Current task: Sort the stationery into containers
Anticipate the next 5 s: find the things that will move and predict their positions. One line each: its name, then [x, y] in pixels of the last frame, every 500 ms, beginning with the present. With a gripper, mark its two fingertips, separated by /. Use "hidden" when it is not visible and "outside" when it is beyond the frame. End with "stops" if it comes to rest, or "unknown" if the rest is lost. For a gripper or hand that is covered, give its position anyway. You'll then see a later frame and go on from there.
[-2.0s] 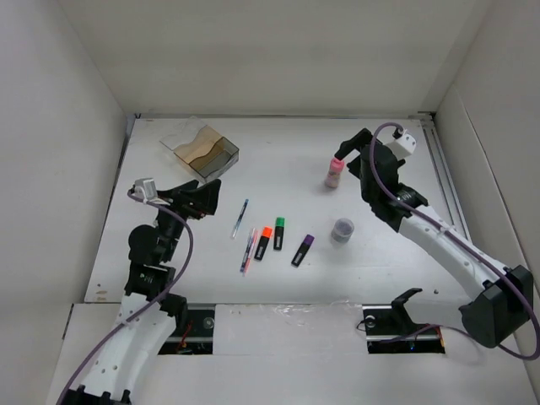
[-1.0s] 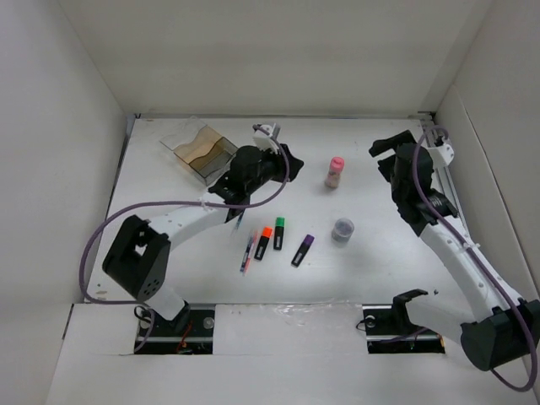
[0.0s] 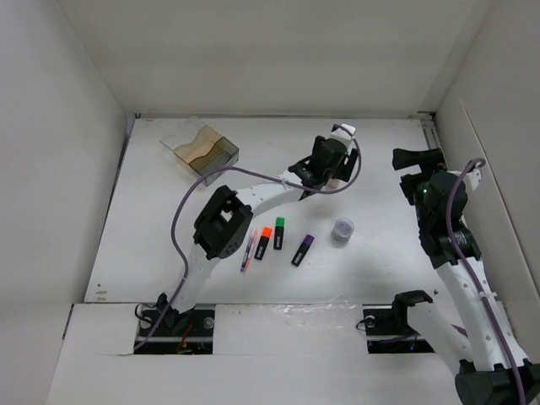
pink-capped bottle: [335, 172] [335, 172] [305, 142] [203, 96] [184, 106] [187, 112] [188, 127] [186, 136] stops
robot's left gripper: [326, 158]/[347, 166] [333, 159]/[344, 163] [299, 128]/[310, 130] [183, 86]/[194, 81] [172, 96]/[182, 91] [173, 98]/[183, 94] [177, 113]/[187, 109] [174, 113]/[193, 106] [176, 108]/[195, 100] [264, 135]/[282, 136] [322, 194]/[344, 207]
robot's right gripper: [397, 150]/[407, 173] [391, 152]/[402, 174] [390, 153]/[401, 175] [376, 158]/[389, 179] [372, 157]/[385, 177] [372, 156]/[385, 175] [371, 155]/[383, 175] [369, 157]/[381, 176] [369, 157]/[381, 176] [379, 164]/[380, 167] [398, 157]/[408, 179]

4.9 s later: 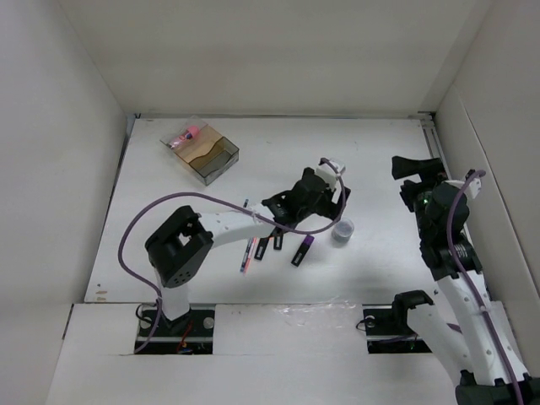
small clear round jar: [343, 230] hidden hidden hidden hidden hidden hidden hidden hidden hidden [208, 141]
robot's left gripper: [320, 190]/[344, 203] [331, 212]/[353, 229] [336, 218]/[356, 235] [337, 219]/[350, 230] [242, 137]/[257, 134] [201, 133]/[215, 126] [199, 129]/[213, 122] [199, 137]/[214, 131] [198, 137]/[214, 130] [201, 134]/[216, 127] [249, 174]/[258, 172]
robot's right gripper: [396, 157]/[406, 179] [396, 158]/[407, 181] [393, 158]/[403, 180] [389, 158]/[400, 180] [385, 158]/[396, 179] [378, 158]/[389, 178] [376, 159]/[387, 178] [375, 159]/[387, 178] [375, 158]/[386, 178] [374, 158]/[386, 176] [375, 164]/[380, 171]

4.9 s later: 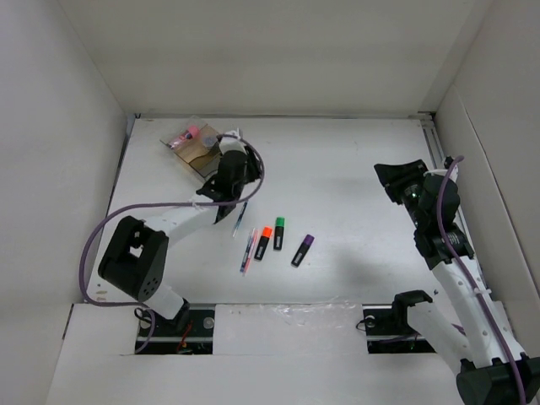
light blue pen: [240, 219] [240, 219] hidden [244, 213] hidden hidden [213, 149] [214, 153] [218, 158] hidden [220, 162]
robot's left gripper: [247, 164]/[257, 162] [237, 199]/[251, 197] [233, 217]/[248, 216] [242, 214]/[244, 214] [257, 160]/[260, 160] [254, 128]/[256, 129] [212, 145]/[215, 146] [217, 149]/[220, 149] [211, 151]/[220, 153] [255, 155]/[267, 157] [231, 235]/[245, 233]
robot's right gripper: [376, 165]/[380, 171] [367, 163]/[376, 177] [364, 162]/[373, 176] [367, 161]/[374, 174] [368, 161]/[375, 174] [367, 162]/[374, 174] [367, 161]/[374, 174] [367, 161]/[374, 174] [367, 161]/[374, 174] [369, 168]/[369, 168] [367, 167]/[369, 169]

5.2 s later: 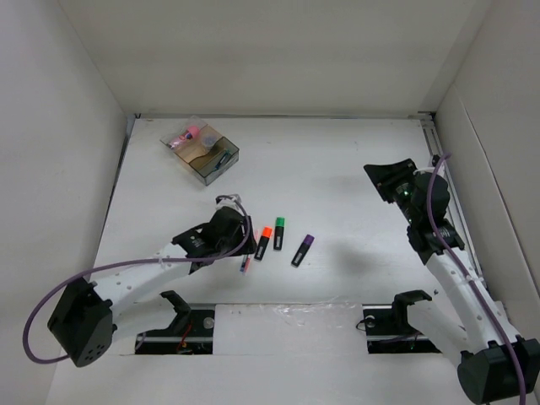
dark blue pen: [247, 251] [247, 251] [247, 251] [251, 240] [256, 223] [262, 166] [251, 143] [229, 148] [222, 153] [222, 157] [221, 162]
robot's left gripper: [238, 246]/[255, 245] [240, 251]/[248, 251] [242, 249]/[249, 248] [244, 247]/[249, 247] [253, 223]/[256, 223] [272, 137]/[275, 137] [219, 130]/[221, 130] [217, 142]/[219, 143] [213, 146]/[215, 147] [211, 152]/[215, 153] [216, 153]/[222, 155]

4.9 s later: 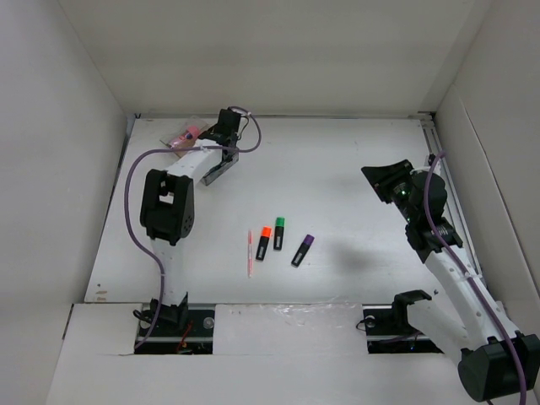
orange-pink pen: [250, 253] [251, 253] [251, 253] [251, 253] [251, 253] [251, 253] [251, 253] [255, 250] hidden [269, 137] [218, 143]
robot's left gripper: [214, 153]/[221, 155] [235, 147]/[242, 149] [238, 172]/[245, 172] [237, 187]/[248, 192] [244, 206]/[246, 206] [253, 241]/[261, 242] [249, 249]/[256, 249] [251, 250]/[253, 250] [269, 201]/[271, 201] [273, 134]/[275, 135] [215, 141]/[217, 141]
robot's right gripper: [363, 168]/[366, 172] [364, 170]/[364, 170] [359, 172]/[359, 172] [343, 174]/[343, 174] [331, 169]/[331, 169] [323, 175]/[328, 179] [328, 175]/[328, 175] [326, 174]/[328, 176] [333, 173]/[336, 175] [344, 170]/[347, 173] [343, 172]/[346, 175]

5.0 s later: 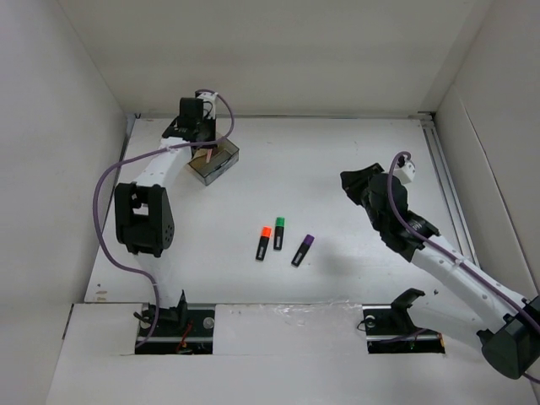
orange-pink pen: [212, 143] [210, 150] [214, 154] [218, 158] [220, 160] [219, 161] [219, 161] [219, 161] [219, 161] [219, 161] hidden
orange-capped highlighter: [263, 243] [263, 243] [263, 243] [263, 243] [263, 243] [263, 243] hidden hidden [263, 241] [260, 211] [253, 141]
robot's left gripper: [213, 141]/[215, 141] [211, 147]/[212, 148] [210, 148]/[211, 149] [209, 151]/[215, 153] [218, 146]/[225, 148] [290, 212]/[300, 216] [265, 253]/[279, 257] [262, 245]/[276, 248] [262, 243]/[269, 244] [250, 206]/[257, 206] [253, 137]/[259, 138]

